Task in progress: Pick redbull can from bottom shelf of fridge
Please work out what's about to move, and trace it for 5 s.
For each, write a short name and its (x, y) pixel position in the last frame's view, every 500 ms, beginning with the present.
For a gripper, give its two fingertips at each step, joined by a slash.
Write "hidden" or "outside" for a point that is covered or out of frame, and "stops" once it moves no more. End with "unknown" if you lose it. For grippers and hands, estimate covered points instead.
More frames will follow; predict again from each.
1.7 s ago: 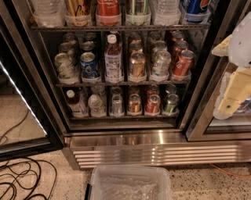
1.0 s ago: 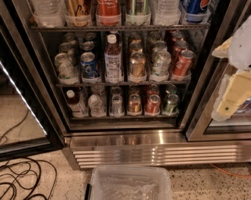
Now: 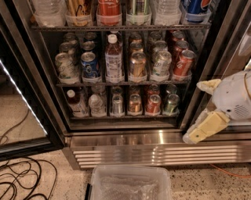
robot gripper: (197, 84)/(185, 141) (184, 93)/(164, 147) (174, 97)/(150, 147) (166, 100)/(140, 145) (159, 105)/(135, 149) (154, 108)/(130, 152) (153, 108)/(126, 151) (144, 108)/(114, 148) (137, 108)/(105, 145) (134, 108)/(99, 142) (131, 110)/(94, 140)

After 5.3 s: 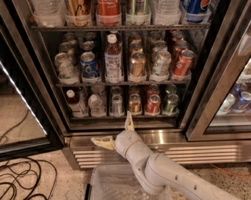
robot gripper: (129, 112)/(91, 139) (128, 113)/(91, 137) (127, 114)/(90, 137) (125, 115)/(90, 134) (122, 115)/(92, 129) (119, 116)/(95, 124) (117, 116)/(98, 121) (118, 115)/(99, 118) (119, 113)/(101, 115) (121, 109)/(103, 112) (124, 105)/(107, 106)

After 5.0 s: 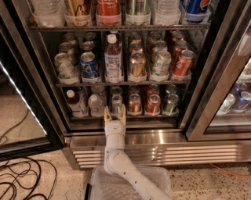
silver and blue Red Bull can: (117, 105) (117, 105) (117, 105) (116, 105) (116, 105) (116, 110) (116, 109) (122, 109) (136, 107) (147, 102) (149, 99)
second silver and blue Red Bull can: (116, 95) (116, 95) (116, 95) (116, 95) (116, 95) (117, 95) (118, 98) (117, 102) (116, 105) stops
robot gripper: (124, 105)/(107, 106) (125, 104)/(108, 105) (125, 103)/(109, 105) (124, 104)/(109, 105) (124, 104)/(109, 105) (123, 104)/(109, 106) (122, 103)/(107, 105) (128, 103)/(112, 106) (141, 105)/(125, 109) (153, 99)/(136, 104) (154, 95)/(138, 104)

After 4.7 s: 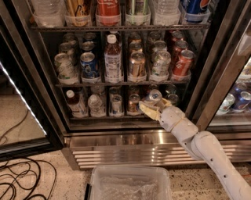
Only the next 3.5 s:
silver and blue Red Bull can: (151, 100) (148, 99) (142, 105) (140, 108) (138, 110) (140, 115) (141, 120) (142, 125)
robot gripper: (156, 97)/(140, 103) (152, 93)/(137, 104) (143, 95)/(131, 113) (141, 98)/(130, 118) (139, 99)/(129, 119) (134, 105)/(130, 127) (130, 110)/(131, 136) (127, 115)/(132, 143)

